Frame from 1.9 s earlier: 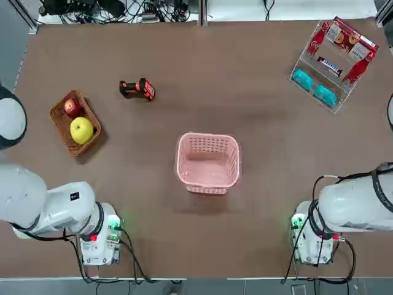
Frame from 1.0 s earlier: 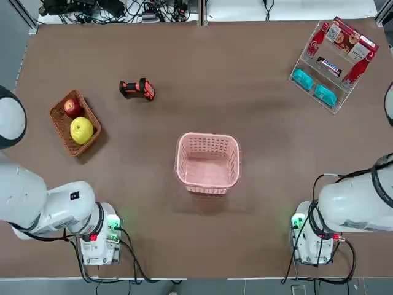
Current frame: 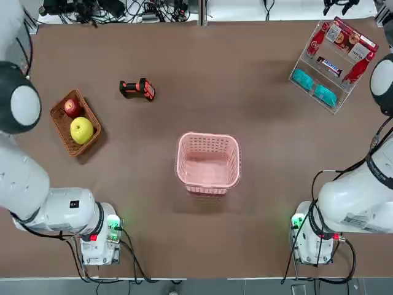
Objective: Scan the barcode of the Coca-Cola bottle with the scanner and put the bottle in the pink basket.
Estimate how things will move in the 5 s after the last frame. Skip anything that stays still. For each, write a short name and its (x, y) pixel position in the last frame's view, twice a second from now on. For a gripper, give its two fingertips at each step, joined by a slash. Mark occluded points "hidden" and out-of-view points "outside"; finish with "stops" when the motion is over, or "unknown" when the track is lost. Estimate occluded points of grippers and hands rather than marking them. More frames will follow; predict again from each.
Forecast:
black and orange barcode scanner: (138, 89) (138, 89) (138, 89) (138, 89) (138, 89) (138, 89) (138, 89) (138, 89) (138, 89) (138, 88) (139, 78)
red Coca-Cola bottle: (317, 41) (317, 41) (317, 41) (317, 41) (317, 41) (317, 41) (318, 36) (314, 29) (280, 37) (248, 55) (230, 67)
left gripper: (96, 27)/(85, 23) (122, 45)/(113, 42) (131, 71)/(124, 68) (133, 83)/(127, 80) (129, 91)/(126, 85) (127, 95)/(127, 85) (127, 94)/(130, 85) (128, 93)/(131, 85) (130, 93)/(132, 85) (131, 91)/(134, 84) (133, 81)/(136, 74)
right gripper: (325, 15)/(343, 15) (319, 25)/(335, 25) (318, 29)/(332, 29) (317, 31)/(329, 31) (320, 30)/(327, 31) (321, 28)/(326, 29) (323, 22)/(329, 24) (320, 13)/(326, 14) (284, 20)/(290, 22) (251, 39)/(257, 40) (232, 52)/(238, 54)

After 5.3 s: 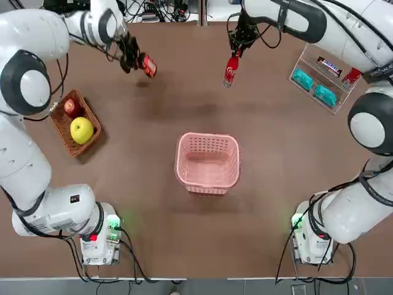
black and orange barcode scanner: (140, 64) (152, 42) (158, 44) (164, 47) (166, 49) (166, 49) (166, 49) (166, 49) (165, 49) (159, 52) (139, 63)
red Coca-Cola bottle: (231, 69) (217, 68) (204, 66) (200, 67) (199, 68) (198, 67) (197, 66) (198, 65) (202, 70) (208, 80) (216, 105)
left gripper: (133, 68)/(137, 61) (143, 49)/(147, 41) (150, 50)/(153, 42) (156, 53)/(159, 46) (159, 55)/(162, 47) (159, 55)/(162, 47) (159, 55)/(162, 47) (159, 55)/(162, 47) (158, 55)/(161, 48) (151, 58)/(155, 51) (132, 68)/(135, 62)
right gripper: (233, 55)/(240, 57) (222, 54)/(229, 57) (210, 55)/(216, 60) (206, 57)/(211, 63) (205, 58)/(210, 63) (204, 57)/(209, 62) (203, 56)/(208, 61) (204, 55)/(209, 61) (208, 59)/(214, 64) (214, 66)/(221, 70) (219, 87)/(227, 89)

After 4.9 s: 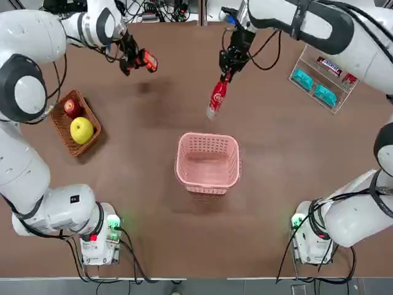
black and orange barcode scanner: (141, 61) (134, 69) (137, 80) (139, 87) stops
red Coca-Cola bottle: (217, 98) (211, 135) (199, 144) (198, 147) (199, 153) (200, 157) stops
left gripper: (133, 67)/(136, 60) (127, 74)/(130, 68) (130, 85)/(133, 77) (133, 91)/(136, 84) (133, 91)/(136, 84) (131, 94)/(138, 82) (123, 86)/(133, 73) (90, 59)/(105, 46) (56, 44)/(74, 35) (34, 26)/(47, 14) outside
right gripper: (222, 79)/(230, 82) (209, 118)/(218, 119) (196, 130)/(204, 131) (195, 136)/(203, 137) (195, 143)/(203, 144) (194, 146)/(209, 144) (200, 119)/(219, 116) (238, 52)/(261, 51) (298, 13)/(321, 13) (328, 5)/(352, 5) (335, 3)/(359, 3)

